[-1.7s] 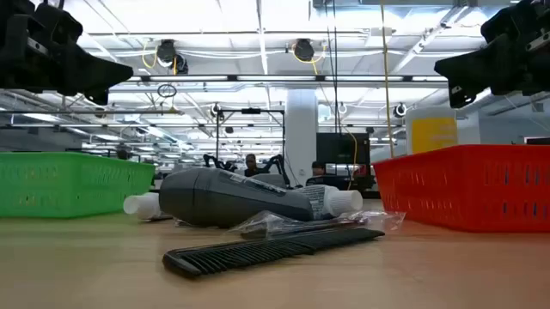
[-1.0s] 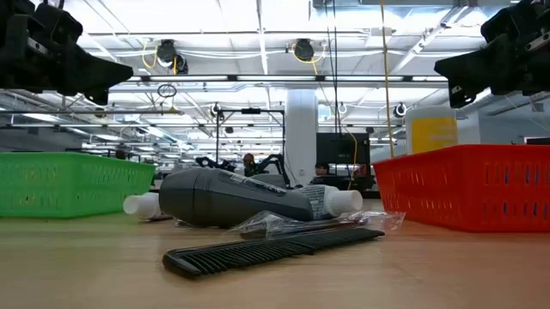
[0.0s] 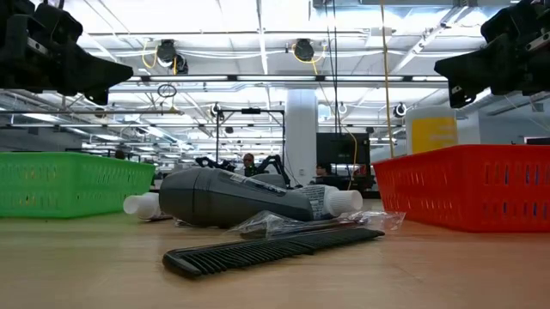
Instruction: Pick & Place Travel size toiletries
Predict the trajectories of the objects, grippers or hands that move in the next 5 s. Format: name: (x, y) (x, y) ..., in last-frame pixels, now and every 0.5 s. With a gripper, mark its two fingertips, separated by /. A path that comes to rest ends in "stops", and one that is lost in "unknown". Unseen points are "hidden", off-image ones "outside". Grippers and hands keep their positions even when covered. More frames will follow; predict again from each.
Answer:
gray toiletry bottle: (244, 194) (244, 194) (244, 194) (244, 194) (244, 193) (243, 192) (242, 191) (244, 165) (346, 119) (492, 92) (535, 142)
robot's left gripper: (133, 70)/(132, 69) (133, 70)/(132, 69) (133, 67)/(132, 67) (143, 33)/(142, 32) (203, 87)/(203, 87) (223, 101)/(223, 100) (226, 101)/(226, 101) (225, 103)/(225, 102) (231, 91)/(231, 90) (242, 73)/(242, 72) (240, 78)/(241, 77)
robot's right gripper: (439, 73)/(439, 74) (439, 74)/(439, 74) (438, 60)/(438, 60) (435, 18)/(434, 18) (330, 44)/(329, 45) (253, 147)/(259, 150) (251, 188)/(257, 187) (250, 164)/(256, 162) (340, 104)/(342, 105) outside outside

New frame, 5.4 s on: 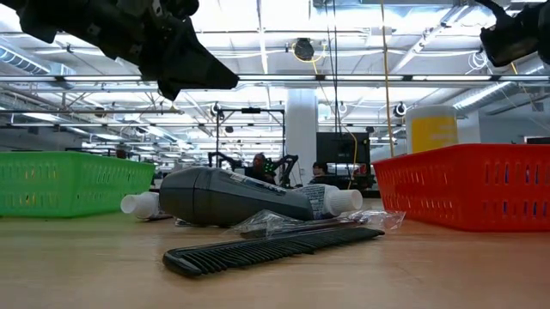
white-capped toothpaste tube: (160, 205) (160, 205) (160, 205) (165, 205) (168, 204) (168, 203) (162, 203) (152, 203) (156, 193) (153, 140) (106, 118)
green plastic basket: (69, 184) (69, 184) (69, 184) (71, 174) (71, 172) (69, 180) stops
robot's left gripper: (239, 81)/(239, 80) (239, 79)/(239, 78) (197, 137)/(191, 128) (180, 198)/(192, 184) (176, 221)/(185, 214) (198, 174)/(202, 167) (178, 188)/(194, 171) (157, 204)/(164, 204) (163, 212)/(165, 215) (195, 129)/(196, 129) (113, 127)/(115, 127)
robot's right gripper: outside (413, 0)/(408, 29) (340, 81)/(334, 97) (335, 69)/(330, 86) stops

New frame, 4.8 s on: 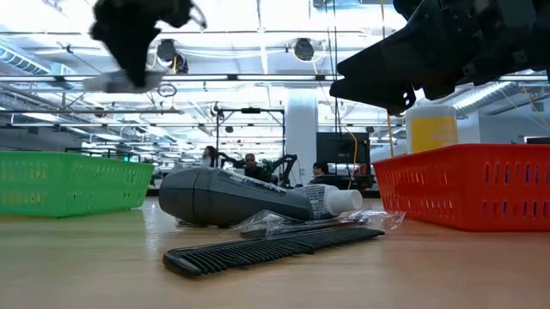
white-capped toothpaste tube: (125, 82) (86, 155) hidden hidden hidden hidden hidden hidden hidden hidden hidden
dark blue toiletry bottle: hidden hidden hidden hidden hidden hidden hidden hidden (162, 112) (38, 118) hidden
robot's left gripper: (138, 92)/(140, 92) (102, 171)/(105, 170) (94, 173)/(105, 171) (202, 99)/(212, 84) (284, 102)/(289, 97) (248, 153)/(250, 154) (246, 192)/(245, 199) (244, 198)/(244, 202) (198, 126)/(198, 126) outside outside
robot's right gripper: (336, 67)/(330, 84) (336, 67)/(330, 84) (337, 67)/(330, 85) (336, 67)/(330, 84) (336, 68)/(330, 86) (336, 69)/(330, 87) (336, 69)/(330, 86) (336, 69)/(330, 86) (357, 39)/(346, 60) (366, 63)/(356, 80) (376, 56)/(363, 74)

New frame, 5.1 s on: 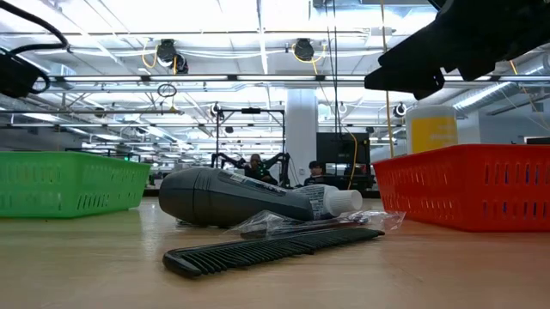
white-capped toothpaste tube: (315, 202) (315, 202) (315, 202) (315, 202) (315, 202) (316, 202) (321, 200) (309, 165) (277, 101) (268, 95) (194, 87)
red plastic basket: (474, 187) (474, 187) (474, 187) (474, 187) (474, 187) (471, 187) (458, 185) stops
robot's left gripper: outside outside outside/(3, 107) (176, 67)/(176, 43) (247, 110)/(250, 98) (244, 127)/(247, 116) (242, 126)/(245, 115) (246, 114)/(248, 98) (261, 103)/(262, 65) (263, 86)/(263, 79) (182, 67)/(182, 66)
robot's right gripper: (376, 56)/(363, 74) (376, 54)/(363, 73) (373, 46)/(361, 66) (370, 47)/(359, 67) (336, 45)/(332, 69) (281, 143)/(290, 156) (301, 201)/(309, 204) (292, 136)/(293, 137) (272, 96)/(272, 96) (272, 97)/(274, 96) (321, 75)/(318, 82)

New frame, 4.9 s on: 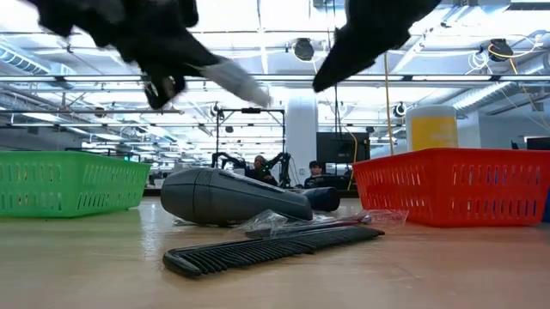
white-capped toothpaste tube: (230, 79) (48, 120) (62, 163) hidden hidden hidden hidden hidden hidden hidden hidden
gray toiletry bottle: (233, 198) (233, 198) (233, 198) (233, 198) (233, 198) (207, 196) stops
black comb: (273, 250) (273, 250) (273, 250) (273, 250) (273, 250) (273, 250) (273, 250) (273, 250) (274, 246) (274, 245) (281, 240)
plastic-wrapped comb: (313, 225) (313, 225) (313, 225) (313, 225) (313, 225) (314, 224) (315, 223) (315, 223) (317, 222) (303, 218) (299, 218)
robot's left gripper: (217, 63)/(217, 62) (48, 106)/(48, 105) (64, 145)/(64, 145) (90, 134)/(96, 135) (195, 36)/(182, 3) (174, 134)/(163, 115) (200, 75)/(190, 51) (238, 101)/(232, 89) (180, 75)/(177, 71) (189, 133)/(186, 130) (241, 236)/(241, 236)
robot's right gripper: (318, 76)/(316, 82) (313, 97)/(311, 101) (310, 86)/(309, 91) (309, 83)/(309, 90) (335, 39)/(297, 93) (240, 180)/(251, 190) (247, 116)/(248, 134) (345, 186)/(292, 184) (302, 225)/(281, 217) (241, 208)/(250, 207) (307, 173)/(292, 179)

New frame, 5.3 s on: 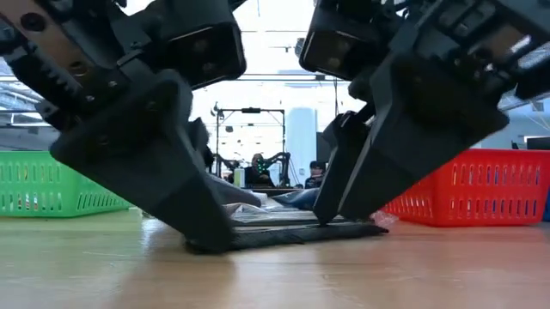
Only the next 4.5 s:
gray toiletry bottle: (204, 194) (207, 194) (215, 194) stops
black comb: (285, 236) (223, 229) (223, 229) (223, 229) (220, 228) (219, 228) (220, 229) (225, 230) (226, 228) (217, 222)
robot's left gripper: (186, 290)/(184, 290) (185, 177)/(185, 177) (226, 271)/(225, 271) (241, 289)/(241, 289) (248, 282)/(248, 282) (247, 282)/(247, 282) (246, 281)/(246, 281) (255, 272)/(255, 272) stops
robot's right gripper: (338, 207)/(317, 210) (302, 172)/(295, 194) (280, 196)/(291, 227) (280, 197)/(291, 234) (288, 189)/(294, 233) (282, 177)/(285, 224) (278, 161)/(287, 217) (272, 155)/(284, 212) (263, 138)/(274, 199) (269, 122)/(273, 190)

